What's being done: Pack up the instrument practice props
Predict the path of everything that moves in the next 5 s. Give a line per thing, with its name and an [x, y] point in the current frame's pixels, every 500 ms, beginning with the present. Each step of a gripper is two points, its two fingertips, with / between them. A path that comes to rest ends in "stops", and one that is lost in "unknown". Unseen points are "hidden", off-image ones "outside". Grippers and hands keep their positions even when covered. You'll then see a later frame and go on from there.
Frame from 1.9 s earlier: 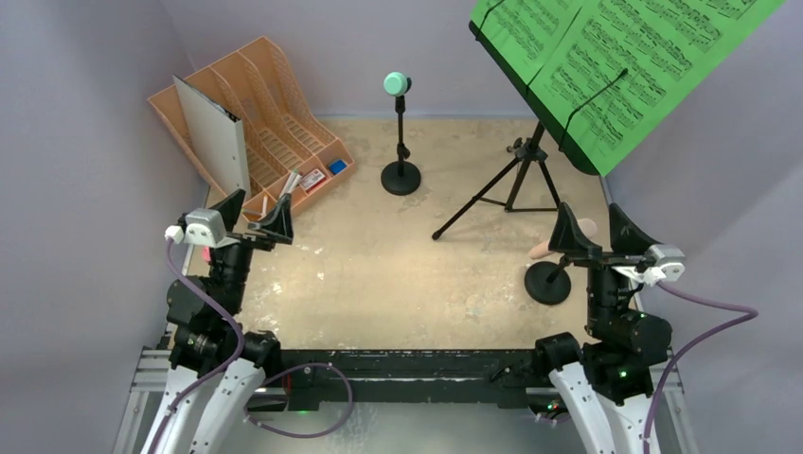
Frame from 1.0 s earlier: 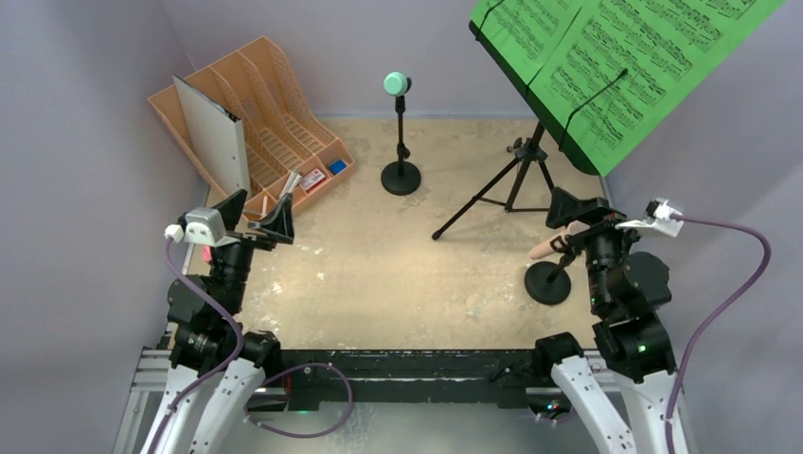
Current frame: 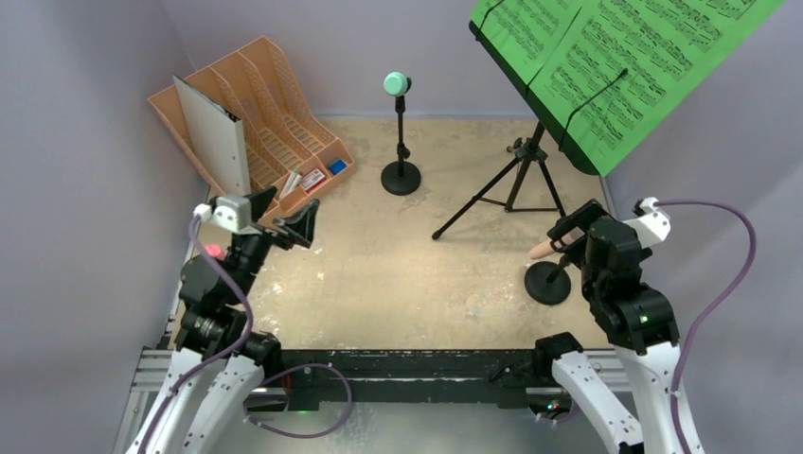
pink toy microphone: [563, 238] [563, 238] [563, 238] [563, 238] [563, 238] [557, 236] [532, 237] [497, 241] [447, 256] [408, 254] [396, 247]
short black microphone stand: [550, 276] [550, 276] [550, 276] [550, 276] [549, 276] [546, 273] [529, 270] [501, 269] [456, 279] [422, 278] [408, 272]
robot's left gripper: [276, 185]/[317, 199] [282, 189]/[322, 206] [281, 191]/[322, 212] [281, 192]/[322, 213] [281, 192]/[321, 214] [280, 193]/[321, 215] [283, 192]/[323, 214] [287, 192]/[327, 213] [291, 192]/[330, 212] [293, 192]/[331, 213] [301, 194]/[337, 217]
robot's right gripper: [562, 218]/[595, 247] [549, 223]/[581, 250] [553, 226]/[579, 251] [559, 224]/[578, 243] [560, 225]/[578, 242] [558, 225]/[574, 238] [534, 223]/[551, 232] [504, 227]/[522, 231] [444, 247]/[462, 245] [400, 242]/[419, 240] [388, 235]/[407, 233]

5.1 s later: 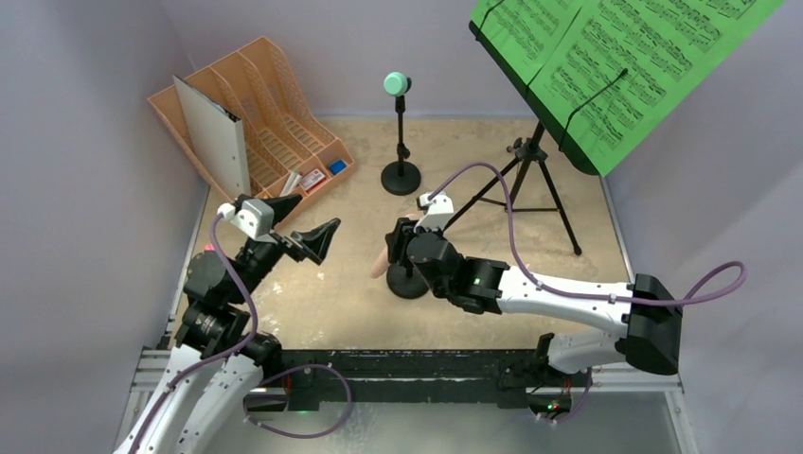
pink toy microphone: [395, 246] [390, 246] [380, 245] [374, 243] [379, 241] [382, 239] [381, 235] [379, 231] [371, 219] stops
short black microphone stand: [406, 271] [401, 271] [396, 272] [389, 270] [389, 270] [389, 269] [386, 266] [384, 262] [376, 252] stops
robot's left gripper: [302, 194]/[339, 218] [327, 199]/[358, 224] [329, 201]/[359, 225] [328, 200]/[358, 222] [338, 221]/[363, 237] [350, 259]/[368, 267] [351, 263]/[371, 267] [348, 242]/[370, 244] [353, 235]/[375, 239] [364, 234]/[384, 245] [364, 224]/[383, 237]
robot's right gripper: [387, 235]/[406, 233] [382, 236]/[400, 234] [381, 231]/[396, 235] [373, 226]/[396, 232] [391, 220]/[426, 218] [411, 218]/[451, 211] [394, 223]/[433, 202] [378, 208]/[410, 180] [365, 225]/[391, 196] [359, 218]/[385, 191] [360, 224]/[386, 201]

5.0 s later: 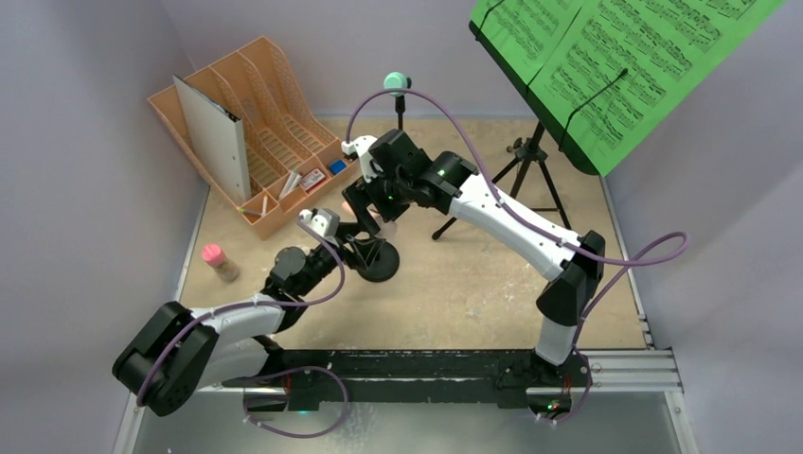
robot's left gripper: [365, 223]/[384, 237] [376, 227]/[387, 236] [377, 229]/[385, 235] [367, 226]/[377, 232] [362, 221]/[373, 224] [361, 221]/[371, 224] [362, 223]/[371, 225] [361, 223]/[370, 226] [359, 224]/[368, 226] [357, 227]/[372, 233] [362, 226]/[379, 236]
robot's right gripper: [362, 226]/[387, 203] [367, 228]/[392, 205] [369, 230]/[390, 210] [370, 232]/[385, 219] [373, 235]/[388, 221] [377, 238]/[390, 224] [380, 243]/[393, 228] [382, 246]/[394, 230] [382, 247]/[394, 231] [386, 256]/[396, 239] [390, 257]/[400, 241]

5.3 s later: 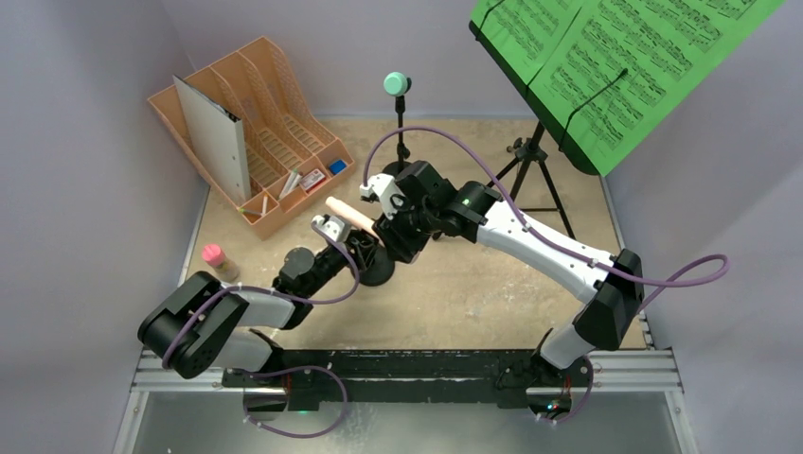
pink toy microphone: [373, 228] [371, 228] [369, 228] [369, 226] [369, 223] [369, 223] [378, 227] [395, 235] [410, 247] [408, 237] [406, 231]
short black microphone stand: [373, 257] [370, 255] [368, 253] [368, 252] [366, 249] [364, 248] [362, 247] [354, 244] [333, 234] [329, 222] [330, 210]
robot's left gripper: [369, 229]/[380, 237] [368, 230]/[376, 236] [367, 230]/[375, 235] [366, 229]/[374, 234] [364, 226]/[373, 230] [359, 224]/[368, 228] [358, 224]/[366, 227] [350, 220]/[359, 223] [321, 212]/[331, 212] [315, 202]/[325, 201] [323, 183]/[333, 182]
robot's right gripper: [389, 258]/[399, 242] [383, 256]/[397, 233] [373, 253]/[389, 230] [377, 248]/[386, 235] [379, 249]/[388, 235] [377, 247]/[385, 233] [385, 249]/[393, 235] [402, 254]/[410, 239] [420, 266]/[428, 250] [415, 254]/[424, 239] [412, 249]/[422, 235]

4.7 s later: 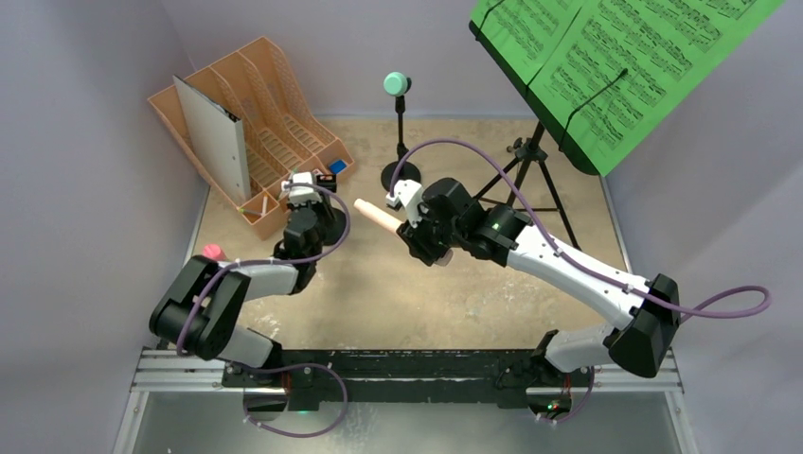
pink toy microphone: [406, 232] [406, 230] [411, 232] [405, 232] [396, 242] [391, 250] [389, 259] [387, 262] [380, 252] [367, 231] [319, 235]
robot's left gripper: [316, 194]/[326, 193] [322, 184]/[335, 182] [314, 185]/[336, 182] [295, 173]/[327, 179] [323, 201]/[348, 236] [357, 229]/[361, 267] [370, 239]/[368, 272] [373, 249]/[371, 264] [367, 246]/[367, 262] [352, 233]/[362, 245] [309, 239]/[324, 238]
robot's right gripper: [412, 251]/[422, 237] [413, 248]/[423, 234] [417, 252]/[427, 238] [412, 252]/[422, 238] [402, 260]/[410, 246] [396, 266]/[402, 251] [393, 271]/[398, 256] [391, 274]/[395, 259] [388, 259]/[405, 228] [429, 205]/[469, 187] [437, 198]/[478, 184]

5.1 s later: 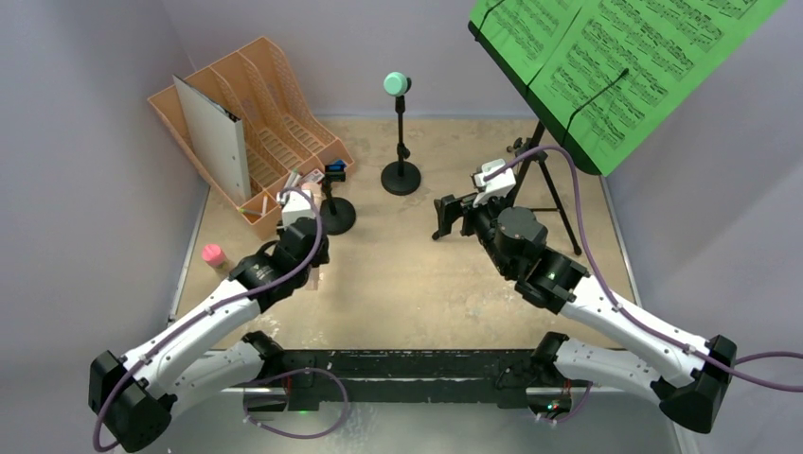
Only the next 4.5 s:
pink toy microphone: [311, 236] [307, 256] [298, 250] stops
robot's left gripper: [305, 244]/[320, 242] [299, 267]/[313, 264] [289, 262]/[302, 260] [284, 260]/[302, 258] [275, 253]/[303, 248] [268, 233]/[300, 226] [252, 222]/[295, 215] [244, 221]/[287, 213] stops
robot's right gripper: [437, 198]/[478, 184] [438, 198]/[479, 183] [437, 199]/[478, 183] [437, 201]/[477, 185] [430, 203]/[470, 187] [415, 201]/[453, 186] [410, 181]/[449, 170] [420, 145]/[459, 139] [394, 131]/[430, 124] [386, 119]/[413, 116]

